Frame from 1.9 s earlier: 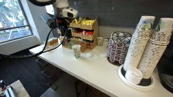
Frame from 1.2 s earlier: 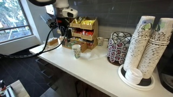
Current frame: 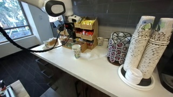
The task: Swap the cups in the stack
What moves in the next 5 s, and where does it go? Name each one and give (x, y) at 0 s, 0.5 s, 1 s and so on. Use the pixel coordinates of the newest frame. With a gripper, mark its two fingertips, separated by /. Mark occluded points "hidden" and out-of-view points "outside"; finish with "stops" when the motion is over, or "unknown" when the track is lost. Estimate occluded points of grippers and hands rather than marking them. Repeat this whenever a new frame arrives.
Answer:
patterned paper cup: (77, 51) (77, 51) (77, 51) (77, 51) (77, 51) (77, 52) (77, 50) (77, 44) (74, 38) (69, 39) (67, 42)
gripper: (75, 42)/(71, 38) (76, 47)/(72, 43) (78, 48)/(75, 44) (80, 49)/(77, 45) (80, 50)/(77, 46) (79, 50)/(78, 49) (79, 47)/(79, 47) (79, 42)/(79, 42) (76, 35)/(76, 35) (70, 36)/(70, 36) (70, 37)/(69, 37)

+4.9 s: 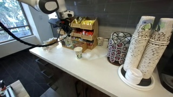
patterned paper cup: (67, 41) (65, 44) (65, 48) (66, 50) stops
patterned paper cup: (78, 53) (78, 53) (78, 53) (78, 53) (78, 53) (78, 53) (78, 53) (78, 53) (78, 53) (78, 52) (77, 46)
gripper: (70, 37)/(70, 37) (67, 41)/(67, 40) (68, 46)/(68, 46) (69, 48)/(68, 47) (73, 44)/(68, 42) (75, 47)/(70, 44) (77, 52)/(74, 47) (79, 54)/(77, 49) (80, 54)/(79, 51) (79, 52)/(79, 51) (79, 45)/(79, 45)

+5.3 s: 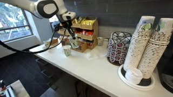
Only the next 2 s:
patterned paper cup: (74, 41) (67, 39) (64, 42) (66, 45) (67, 48)
gripper: (75, 39)/(75, 39) (69, 35)/(69, 35) (66, 38)/(65, 38) (66, 41)/(66, 40) (69, 41)/(66, 40)

